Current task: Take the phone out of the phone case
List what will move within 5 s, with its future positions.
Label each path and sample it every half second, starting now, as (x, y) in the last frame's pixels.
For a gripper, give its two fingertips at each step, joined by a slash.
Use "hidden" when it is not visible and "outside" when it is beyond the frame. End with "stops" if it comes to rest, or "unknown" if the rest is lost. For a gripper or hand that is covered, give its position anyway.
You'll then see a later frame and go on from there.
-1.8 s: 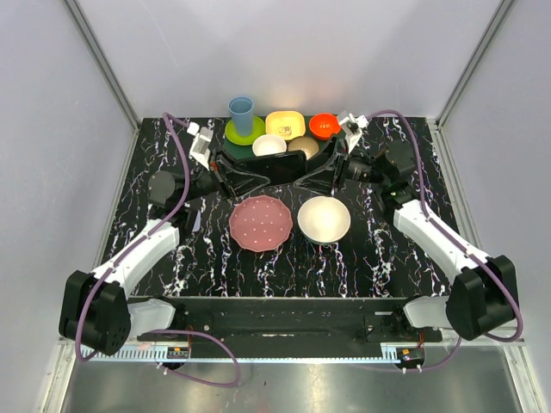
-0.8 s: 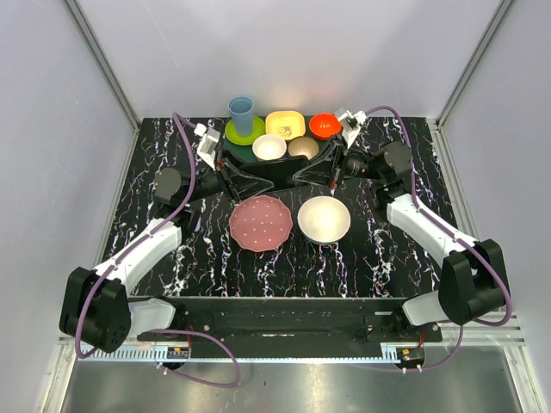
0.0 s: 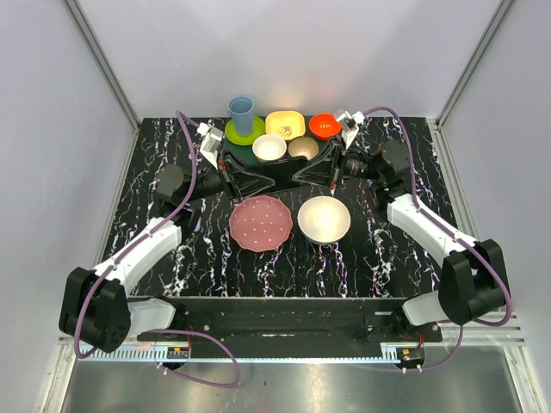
robot's right gripper: (292, 177)/(292, 176) (294, 178)/(293, 168) (302, 165)/(301, 154) (306, 165)/(304, 154) (305, 160)/(303, 151) (300, 159)/(299, 154) (300, 157)/(299, 156) (300, 158)/(300, 157) (302, 161)/(301, 160) (303, 164)/(302, 163) (303, 165)/(302, 165)

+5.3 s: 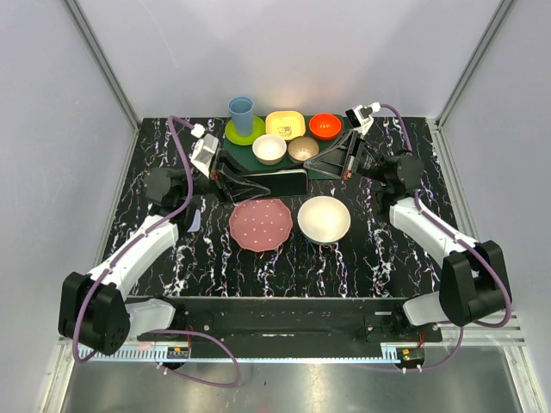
robot's right gripper: (303, 165)/(302, 165) (300, 163)/(300, 163) (305, 159)/(303, 156) (320, 160)/(323, 146) (319, 202)/(321, 187) (312, 207)/(313, 193) (307, 201)/(309, 188) (307, 197)/(309, 186) (307, 199)/(308, 190) (308, 200)/(308, 197) (309, 202)/(309, 198)

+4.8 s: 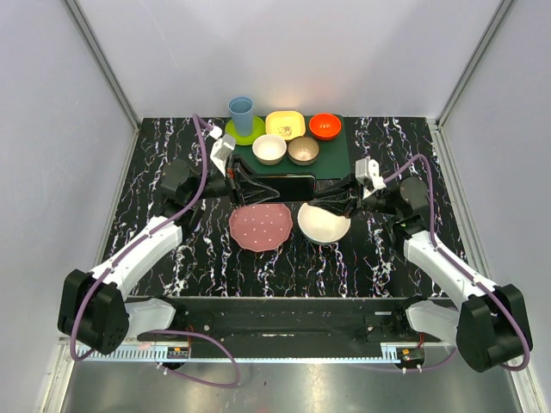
robot's left gripper: (280, 189)/(280, 191) (280, 189)/(280, 191) (281, 188)/(281, 190) (281, 184)/(281, 186) (285, 198)/(285, 201) (285, 199)/(285, 201) (281, 191)/(282, 193) stops
robot's right gripper: (309, 202)/(309, 198) (310, 200)/(310, 195) (310, 197)/(311, 193) (312, 190)/(313, 186) (319, 175)/(324, 168) (320, 168)/(330, 157) (321, 171)/(327, 161) (318, 177)/(322, 169) stops

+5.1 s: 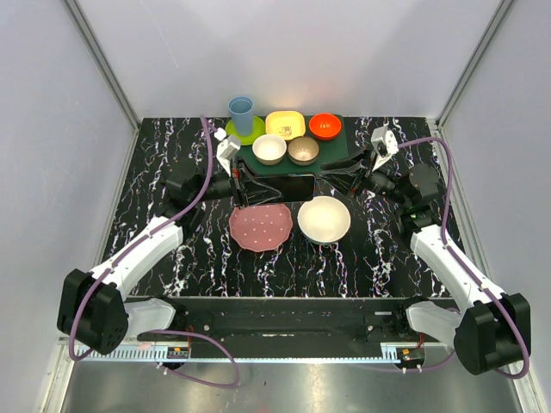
black phone in a case: (282, 189) (282, 189) (282, 189) (282, 189) (282, 187) (282, 187) (283, 188) (282, 185) (280, 181) stops
robot's left gripper: (281, 190)/(282, 192) (281, 190)/(281, 192) (281, 190)/(281, 192) (281, 190)/(281, 192) (281, 189)/(281, 191) (282, 188)/(282, 190) (282, 189)/(282, 190) (280, 188)/(281, 190) (274, 182)/(275, 183) stops
robot's right gripper: (318, 174)/(321, 167) (318, 175)/(321, 168) (317, 175)/(321, 168) (316, 176)/(319, 168) (315, 173)/(318, 167) (313, 170)/(317, 163) (306, 173)/(310, 166) (314, 177)/(320, 167) (317, 185)/(320, 171) (314, 186)/(317, 173) (314, 182)/(316, 171)

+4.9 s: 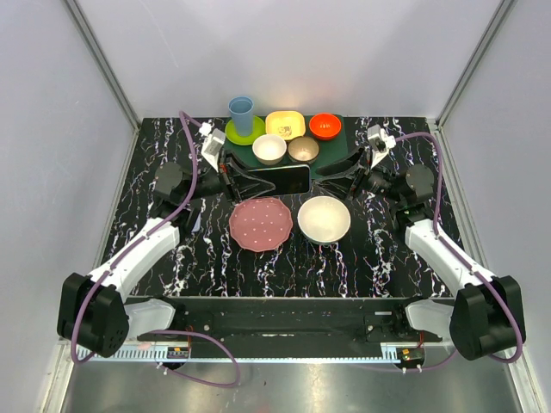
black phone in a case: (279, 181) (281, 182) (281, 182) (282, 184) (282, 186) (283, 194) stops
robot's left gripper: (275, 182)/(275, 184) (276, 183)/(276, 185) (277, 184)/(277, 186) (278, 184)/(278, 186) (278, 188)/(279, 189) (280, 194)/(279, 196) stops
robot's right gripper: (314, 182)/(316, 171) (314, 181)/(317, 170) (313, 181)/(316, 170) (311, 181)/(315, 170) (306, 188)/(310, 175) (303, 200)/(305, 185) (300, 204)/(300, 189) (298, 203)/(299, 189) (296, 202)/(297, 188) stops

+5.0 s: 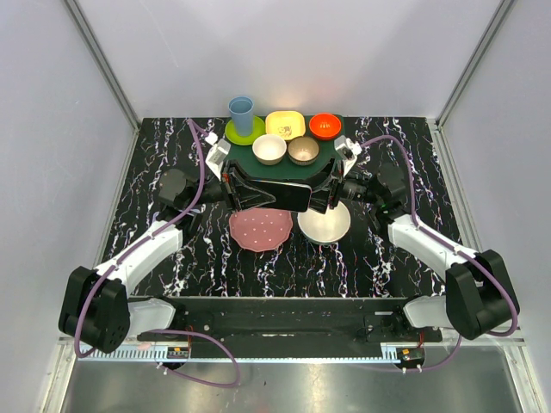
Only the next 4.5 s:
robot's left gripper: (276, 194)/(276, 196) (277, 194)/(277, 196) (277, 192)/(277, 194) (274, 182)/(276, 191) (272, 177)/(276, 190) (269, 171)/(275, 190) (258, 163)/(265, 182) (254, 158)/(264, 180) (260, 160)/(270, 186) (274, 174)/(280, 205)
robot's right gripper: (292, 201)/(293, 189) (289, 201)/(289, 193) (288, 199)/(288, 198) (286, 200)/(287, 199) (288, 200)/(288, 199) (290, 199)/(290, 198) (290, 198)/(291, 198) (289, 199)/(289, 198) (288, 200)/(288, 199) (286, 203)/(287, 203)

